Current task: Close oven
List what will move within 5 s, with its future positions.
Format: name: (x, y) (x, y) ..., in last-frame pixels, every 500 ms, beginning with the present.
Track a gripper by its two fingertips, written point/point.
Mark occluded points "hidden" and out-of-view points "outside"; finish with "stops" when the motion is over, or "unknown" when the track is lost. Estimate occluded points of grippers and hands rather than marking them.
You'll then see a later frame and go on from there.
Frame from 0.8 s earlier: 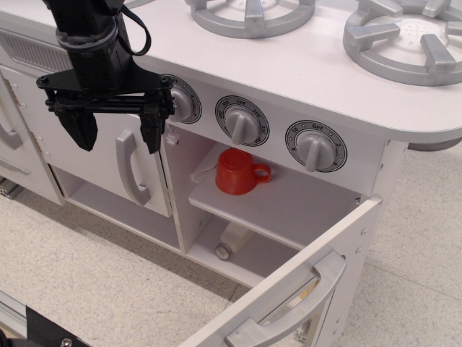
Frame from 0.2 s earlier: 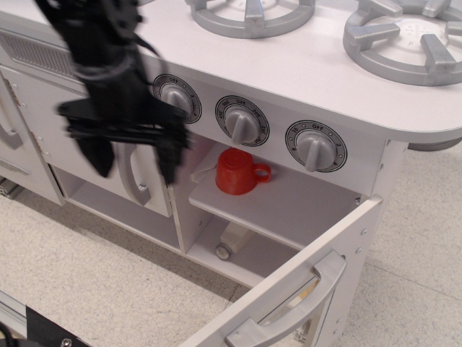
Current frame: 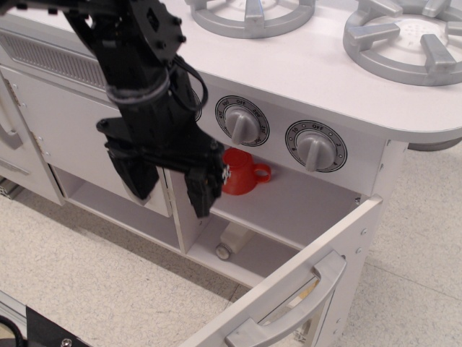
white oven door with window and gray handle: (306, 298) (306, 298) (306, 298) (283, 298) (255, 287) (242, 276) (241, 274) (241, 274) (244, 258) (251, 240) (257, 229)
black robot gripper: (142, 200)/(202, 218) (181, 270)/(235, 309) (199, 316)/(251, 346) (189, 280)/(238, 317) (172, 240)/(222, 272) (158, 214)/(212, 242) (168, 289)/(224, 322) (157, 284)/(211, 309) (154, 253)/(205, 273) (160, 224)/(210, 241) (167, 209)/(217, 223)

